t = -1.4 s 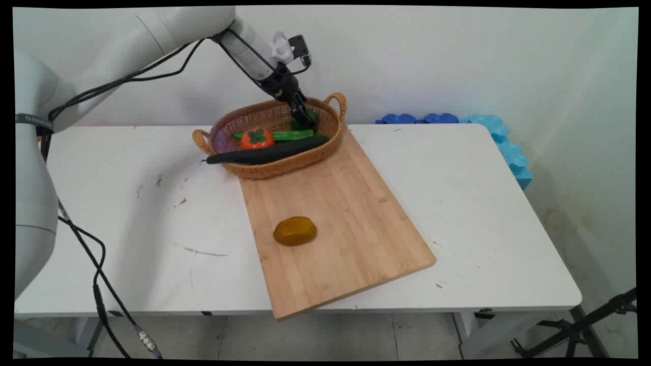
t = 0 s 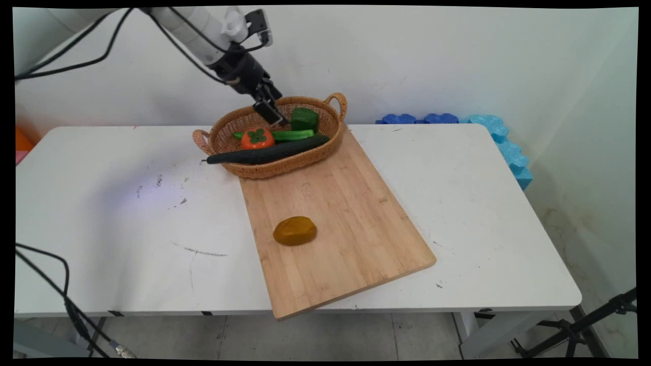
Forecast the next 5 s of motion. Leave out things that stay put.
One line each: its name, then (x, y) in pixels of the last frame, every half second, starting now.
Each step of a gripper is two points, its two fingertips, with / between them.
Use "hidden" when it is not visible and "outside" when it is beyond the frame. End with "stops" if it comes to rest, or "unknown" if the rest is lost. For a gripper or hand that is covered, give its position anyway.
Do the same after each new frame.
yellow-brown potato: (295, 231) (295, 231) (295, 231) (295, 231) (295, 231) (295, 231) (294, 228) (298, 211) (303, 190) (302, 156) (295, 122)
black robot gripper: (283, 124)/(280, 98) (273, 161)/(274, 130) (272, 200)/(275, 166) (279, 226)/(280, 191) (287, 237)/(288, 203) (296, 238)/(295, 207) (298, 233)/(299, 211) (302, 215)/(302, 197) (307, 193)/(306, 175) (307, 158)/(304, 142) (300, 124)/(298, 109)

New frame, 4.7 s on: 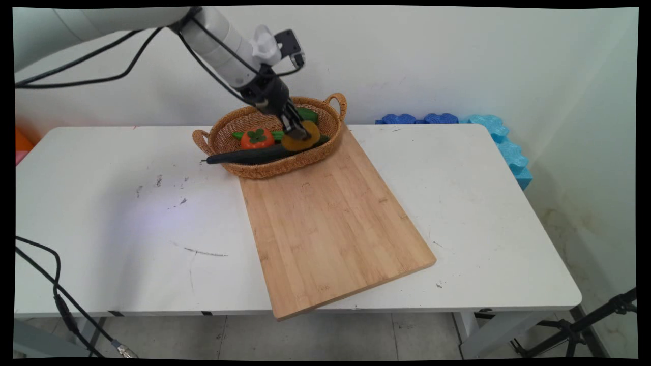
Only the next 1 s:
yellow-brown potato: (300, 136) (291, 115) (285, 111)
black robot gripper: (305, 137)/(302, 122) (295, 118)/(294, 104) (288, 115)/(287, 102)

